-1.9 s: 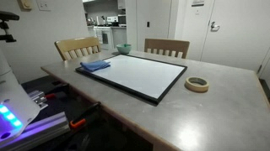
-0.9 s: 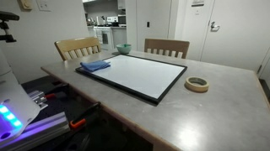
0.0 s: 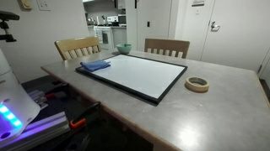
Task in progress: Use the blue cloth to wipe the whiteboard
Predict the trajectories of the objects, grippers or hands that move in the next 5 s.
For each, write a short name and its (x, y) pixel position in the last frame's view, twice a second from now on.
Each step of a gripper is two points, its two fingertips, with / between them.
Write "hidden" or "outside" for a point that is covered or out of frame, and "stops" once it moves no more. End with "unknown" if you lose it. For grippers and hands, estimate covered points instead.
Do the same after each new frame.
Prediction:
gripper: (136, 8)/(118, 8) (133, 11)/(116, 11) (115, 27)/(102, 28) (109, 35)/(98, 35) (109, 36)/(98, 36) (104, 42)/(94, 42) (99, 47)/(89, 46) (98, 53)/(89, 52) (96, 61)/(88, 59) (93, 64)/(85, 62) (93, 63)/(85, 60)

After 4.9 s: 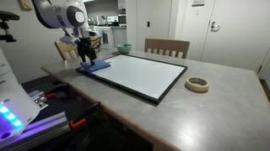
blue cloth: (95, 65) (95, 65) (95, 65) (95, 65) (95, 65) (95, 66) (95, 66) (94, 65) (92, 65) (90, 66) (88, 66)
gripper: (93, 65)/(85, 62) (93, 61)/(84, 57) (95, 63)/(86, 59) (99, 65)/(90, 62) (98, 63)/(89, 61) (99, 65)/(90, 62) (98, 67)/(90, 64) (96, 67)/(92, 65) (92, 67)/(91, 66) (89, 68)/(88, 68) (88, 68)/(87, 68)

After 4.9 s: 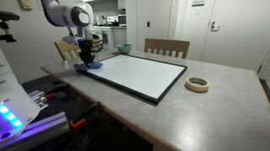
blue cloth: (88, 66) (89, 66) (90, 66) (95, 64) (100, 63) (105, 61) (109, 60) (112, 59) (115, 58) (118, 56) (123, 57)
gripper: (88, 68)/(87, 68) (88, 68)/(87, 68) (90, 68)/(89, 68) (97, 67)/(96, 66) (103, 65)/(101, 65) (106, 63)/(105, 63) (110, 62)/(109, 61) (112, 61)/(111, 60) (115, 59)/(114, 59) (118, 58)/(117, 58) (123, 58)/(122, 58)

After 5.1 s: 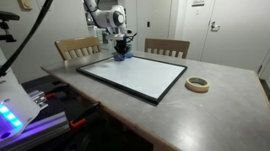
blue cloth: (123, 57) (126, 57) (126, 57) (124, 58) (121, 59) (117, 61) (114, 61) (111, 62) (107, 64) (103, 65) (101, 67)
gripper: (124, 58)/(122, 58) (128, 59)/(126, 59) (127, 59)/(126, 59) (126, 60)/(125, 59) (121, 61)/(120, 61) (117, 62)/(115, 62) (115, 63)/(113, 63) (112, 64)/(110, 64) (106, 65)/(105, 65) (103, 67)/(102, 66) (101, 68)/(100, 68)

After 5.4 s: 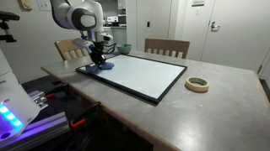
blue cloth: (100, 68) (99, 68) (100, 70) (103, 71) (104, 72) (106, 71) (110, 69) (115, 68) (120, 66) (125, 65) (131, 63)
gripper: (100, 70)/(99, 69) (99, 70)/(98, 70) (101, 72)/(99, 71) (103, 73)/(102, 73) (105, 74)/(103, 74) (107, 74)/(106, 74) (110, 70)/(109, 70) (116, 70)/(114, 70) (121, 68)/(120, 68) (126, 67)/(124, 66) (131, 65)/(130, 65)

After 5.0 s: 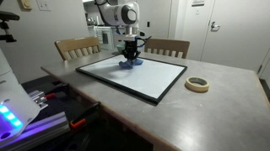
blue cloth: (131, 63) (134, 62) (135, 62) (139, 62) (146, 64) (146, 64) (145, 64) (142, 64) (140, 64) (133, 66) (126, 68)
gripper: (131, 65)/(130, 65) (134, 64)/(133, 64) (136, 63)/(134, 63) (140, 64)/(138, 64) (147, 65)/(146, 65) (146, 66)/(145, 66) (146, 66)/(144, 66) (143, 66)/(141, 66) (141, 66)/(139, 66) (135, 67)/(133, 67) (126, 70)/(124, 70)

